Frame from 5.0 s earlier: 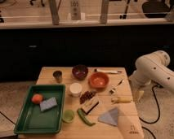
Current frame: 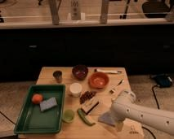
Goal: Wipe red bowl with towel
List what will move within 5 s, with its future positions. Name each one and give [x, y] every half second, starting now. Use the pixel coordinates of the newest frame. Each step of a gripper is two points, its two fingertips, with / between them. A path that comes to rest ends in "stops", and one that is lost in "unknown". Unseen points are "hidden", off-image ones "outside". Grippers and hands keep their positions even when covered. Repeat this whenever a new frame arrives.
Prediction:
blue-gray folded towel: [110, 117] [110, 115] [110, 112] [110, 110] [110, 108] [110, 105] [110, 103] [110, 100] [110, 98] [110, 96] [110, 93]
robot's right gripper: [118, 131]/[111, 110] [117, 130]/[110, 110] [117, 130]/[110, 110] [116, 130]/[110, 110] [114, 126]/[111, 115] [115, 119]/[114, 116] [115, 114]/[114, 112] [114, 109]/[113, 107] [113, 104]/[113, 102] [112, 98]/[112, 96] [112, 93]/[111, 91]

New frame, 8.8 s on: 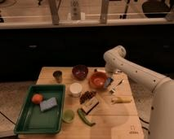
blue-gray folded towel: [108, 82] [108, 82] [108, 82] [106, 80] [104, 78] [101, 79] [102, 80] [101, 79] [97, 78] [97, 79] [100, 79]
robot's right gripper: [108, 77]/[108, 75] [108, 77]/[108, 75] [107, 77]/[107, 75] [107, 75]/[107, 73] [106, 73]/[106, 72] [102, 75]/[102, 74] [102, 77]/[101, 76] [102, 74]/[102, 73] [95, 74]/[95, 73] [94, 82]/[93, 80] [105, 81]/[104, 80]

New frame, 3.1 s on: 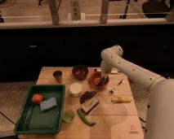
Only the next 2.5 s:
blue-gray folded towel: [102, 80] [101, 78] [97, 78] [98, 79] [101, 78] [99, 76]
robot's right gripper: [102, 77]/[102, 75] [101, 74]/[101, 72] [94, 75]/[93, 74] [95, 82]/[94, 81] [105, 81]/[105, 79] [103, 76]/[103, 74]

